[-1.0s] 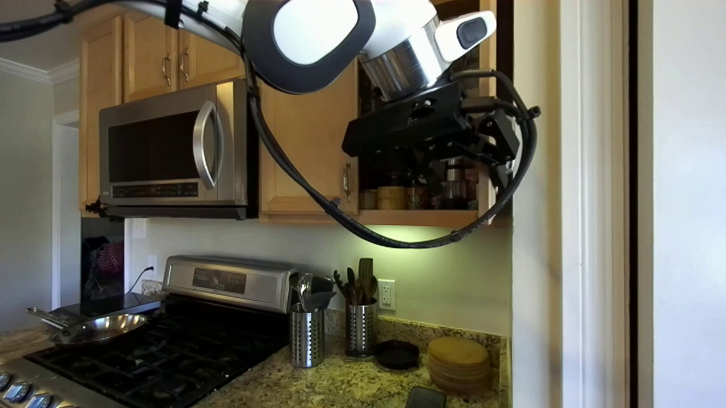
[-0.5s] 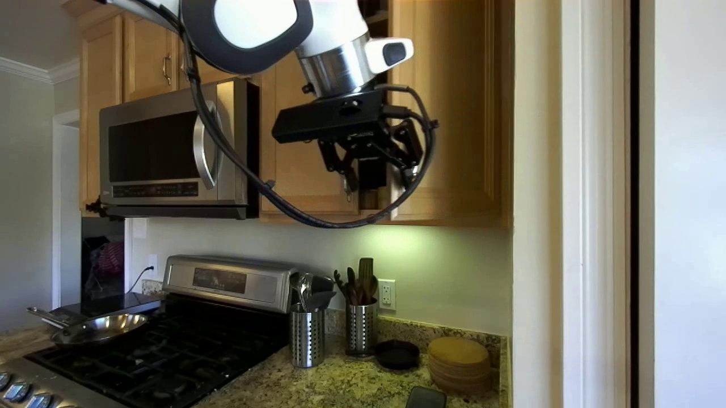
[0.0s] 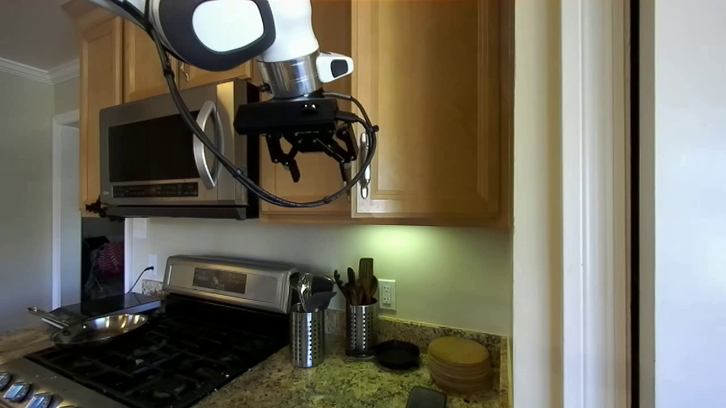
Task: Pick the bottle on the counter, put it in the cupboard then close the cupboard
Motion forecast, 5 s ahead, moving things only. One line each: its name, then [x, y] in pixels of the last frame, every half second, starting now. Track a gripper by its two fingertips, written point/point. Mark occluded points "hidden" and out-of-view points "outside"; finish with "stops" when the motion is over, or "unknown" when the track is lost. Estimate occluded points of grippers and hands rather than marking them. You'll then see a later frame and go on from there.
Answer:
gripper: [346, 179]/[302, 180] [375, 201]/[330, 207] [390, 211]/[367, 214] [381, 202]/[377, 202] [363, 198]/[360, 198] [341, 205]/[338, 205] [349, 229]/[346, 230] [385, 247]/[377, 248] [406, 217]/[381, 220] [399, 185]/[375, 189] [385, 181]/[378, 183]

